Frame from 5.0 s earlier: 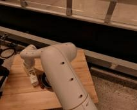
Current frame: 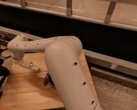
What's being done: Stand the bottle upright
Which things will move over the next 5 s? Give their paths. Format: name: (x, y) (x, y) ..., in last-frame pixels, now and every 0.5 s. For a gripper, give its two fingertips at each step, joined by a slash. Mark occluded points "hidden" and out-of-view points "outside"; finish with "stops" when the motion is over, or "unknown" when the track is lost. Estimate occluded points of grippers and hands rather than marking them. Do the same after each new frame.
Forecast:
white bottle with yellow cap: (28, 65) (27, 64) (26, 64) (25, 64) (24, 63) (22, 63) (22, 63) (20, 63) (21, 63) (24, 63) (27, 63)
robot's right gripper: (17, 63)/(17, 62) (16, 64)/(16, 63) (15, 64)/(15, 63) (14, 64)/(14, 63) (13, 61)/(13, 60) (12, 62)/(12, 61) (11, 62)/(11, 62) (11, 62)/(11, 61) (9, 60)/(8, 60) (13, 61)/(13, 60) (18, 60)/(18, 59)

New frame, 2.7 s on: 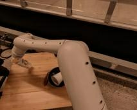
white bottle with yellow cap: (22, 63) (21, 64) (19, 63) (22, 63) (25, 63) (27, 64) (26, 64) (26, 65) (26, 65) stops
robot's right gripper: (12, 62)/(12, 61) (11, 63)/(11, 62) (9, 61)/(9, 61) (10, 60)/(10, 59) (16, 60)/(16, 59) (20, 60)/(20, 58) (20, 62)/(21, 57) (20, 60)/(20, 59) (20, 61)/(20, 59) stops

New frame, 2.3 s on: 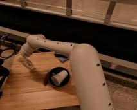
white bottle with yellow cap: (27, 63) (27, 64) (26, 64) (26, 65) (26, 65) (26, 66) (26, 66) (25, 67) (25, 67) (25, 68) (25, 69)
robot's right gripper: (18, 60)/(18, 59) (20, 62)/(21, 57) (20, 60)/(20, 59) (20, 60)/(20, 59) (20, 61)/(20, 59) (20, 61)/(20, 60) (20, 62)/(20, 60) (19, 62)/(20, 61) (19, 63)/(19, 61) stops

